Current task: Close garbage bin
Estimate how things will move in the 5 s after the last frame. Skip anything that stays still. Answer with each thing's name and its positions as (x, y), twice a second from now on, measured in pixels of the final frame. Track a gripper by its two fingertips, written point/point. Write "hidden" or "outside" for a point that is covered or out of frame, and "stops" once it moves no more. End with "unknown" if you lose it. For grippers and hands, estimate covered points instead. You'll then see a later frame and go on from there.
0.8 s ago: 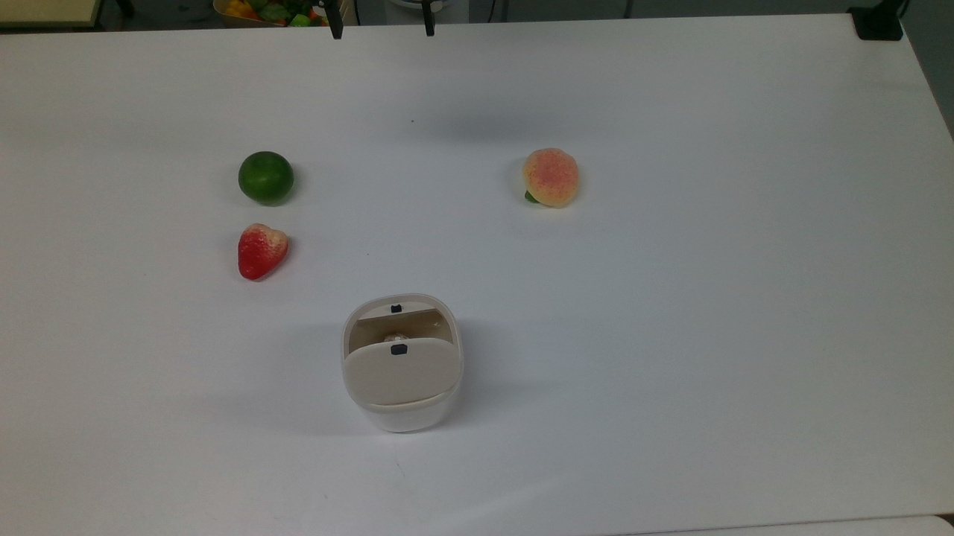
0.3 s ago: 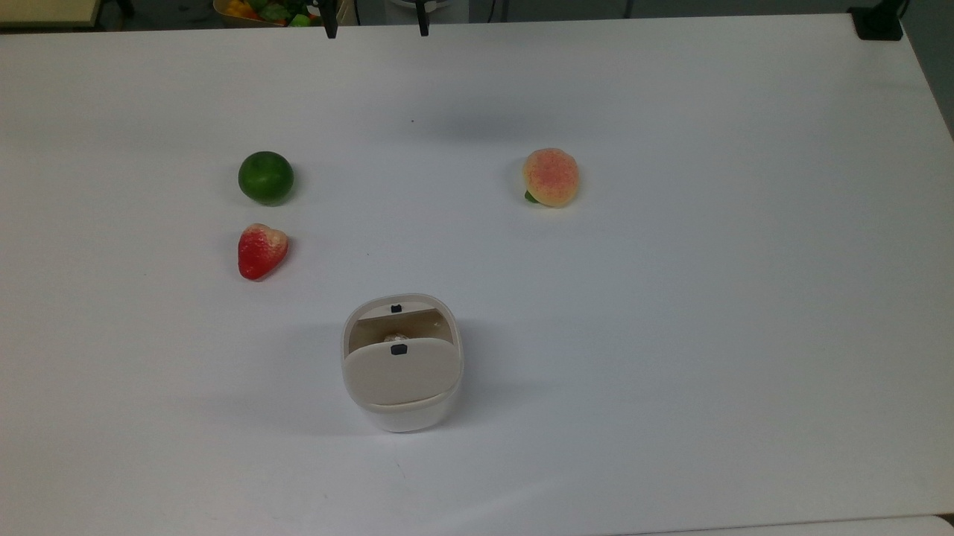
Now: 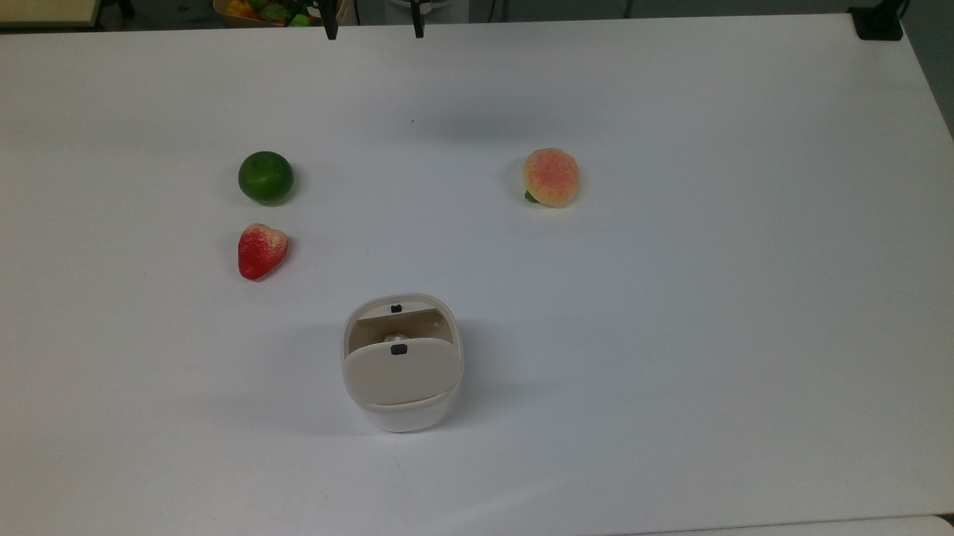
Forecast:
gripper: (338, 37)/(417, 35) (363, 46)/(395, 45) (379, 56)/(390, 55) (392, 70)/(393, 70) (375, 139)/(375, 139) (352, 204)/(353, 204) (354, 284)/(354, 284) (372, 335)/(373, 335) (378, 353)/(379, 353) (380, 356)/(381, 356) (386, 350)/(386, 350)

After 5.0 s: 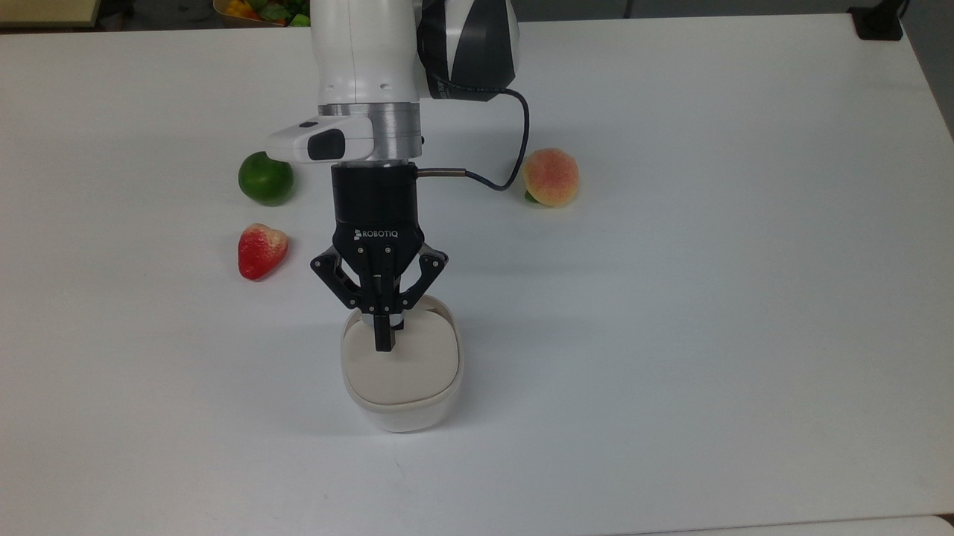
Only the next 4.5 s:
gripper: (386, 349)/(386, 350) (395, 330)/(395, 330) (400, 323)/(400, 323) (401, 322)/(402, 322) (401, 321)/(401, 321) (389, 289)/(390, 289) (370, 166)/(399, 166) (348, 19)/(433, 15) (356, 7)/(442, 2) (359, 11)/(444, 7)

